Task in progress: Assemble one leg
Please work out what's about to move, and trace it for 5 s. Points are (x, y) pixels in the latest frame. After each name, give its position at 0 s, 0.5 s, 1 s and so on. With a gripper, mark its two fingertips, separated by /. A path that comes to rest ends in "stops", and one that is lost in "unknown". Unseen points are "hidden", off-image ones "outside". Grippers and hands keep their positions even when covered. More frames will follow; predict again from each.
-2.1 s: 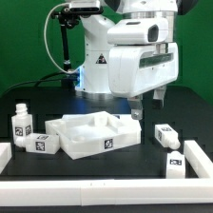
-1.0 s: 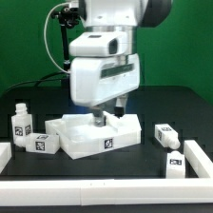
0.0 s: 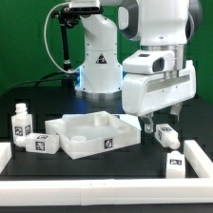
white table leg with tags: (167, 136) (167, 136) (165, 136) (157, 131) (151, 110) (153, 120) stops
gripper: (153, 131)/(172, 123) (161, 130)/(185, 125) (155, 140)/(175, 134) (160, 137)/(170, 134) (150, 110)/(159, 108) (153, 122)/(162, 119) (150, 115)/(170, 111) (155, 114)/(186, 110) (155, 113)/(187, 111) (162, 125)/(201, 124) (160, 140)/(200, 141)

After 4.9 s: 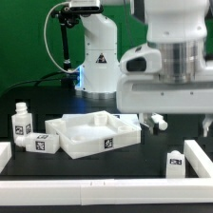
white table leg with tags: (176, 167) (176, 167) (176, 167) (172, 166) (167, 142) (169, 114) (178, 104) (181, 114) (183, 122) (185, 128) (185, 128)
gripper: (160, 133)/(198, 133) (165, 159)/(205, 160) (147, 167)/(187, 169) (154, 169)/(185, 171) (160, 159)/(178, 160) (163, 109)/(179, 109) (171, 104)/(186, 104) (179, 125)/(192, 125) (180, 129)/(192, 129) (155, 106)/(184, 105) (120, 104)/(154, 101)

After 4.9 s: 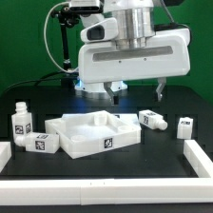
white square tabletop: (94, 133) (94, 133) (94, 133) (94, 133) (94, 133) (94, 133) (100, 134) (104, 132) (122, 135) (140, 138) (154, 148)
gripper: (119, 104)/(153, 101) (110, 108)/(143, 104) (57, 115)/(88, 111) (52, 121)/(83, 117) (45, 130)/(75, 126) (47, 134)/(77, 130) (57, 134)/(69, 132) (66, 128)/(69, 128) (89, 128)/(92, 128) (97, 130)/(100, 130) (104, 144)/(107, 143)

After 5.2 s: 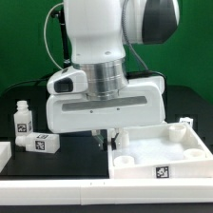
white square tabletop: (159, 153) (163, 153) (147, 159) (152, 160) (154, 160) stops
gripper: (108, 149)/(111, 149) (114, 152)/(117, 152) (97, 155)/(100, 154) (103, 156)/(106, 156) (98, 157)/(112, 156) (93, 143)/(128, 140) (120, 118)/(155, 116) (136, 112)/(168, 113) (149, 105)/(181, 109) (165, 109)/(195, 114) (169, 110)/(199, 116)

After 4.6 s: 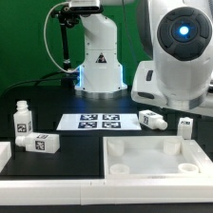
white table leg with tags: (185, 128) (185, 128) (185, 128) (184, 128) (174, 121) (157, 110) (168, 101) (178, 102) (181, 112) (193, 120) (200, 131)
gripper: (168, 109)/(198, 115) (168, 114)/(198, 119) (170, 125)/(198, 132) (177, 126)/(195, 130) (164, 109)/(177, 110) (148, 107)/(162, 108) (156, 98)/(173, 97) (171, 98)/(188, 96) (175, 106)/(194, 104) (178, 112)/(197, 110) (187, 123)/(205, 122)

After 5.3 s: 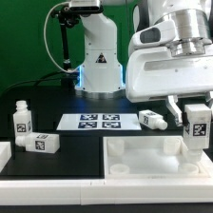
white table leg with tags: (196, 131) (194, 139) (192, 140) (191, 144) (191, 150) (191, 151) (191, 151) (191, 151) (191, 152) (190, 153) (190, 153)
gripper: (187, 124)/(205, 122) (185, 133)/(203, 132) (185, 132)/(202, 130) (182, 137)/(199, 135) (182, 143)/(199, 142) (178, 140)/(211, 137) (180, 136)/outside (170, 143)/(207, 140) (180, 142)/(198, 142) (185, 140)/(199, 145) (191, 139)/(201, 146)

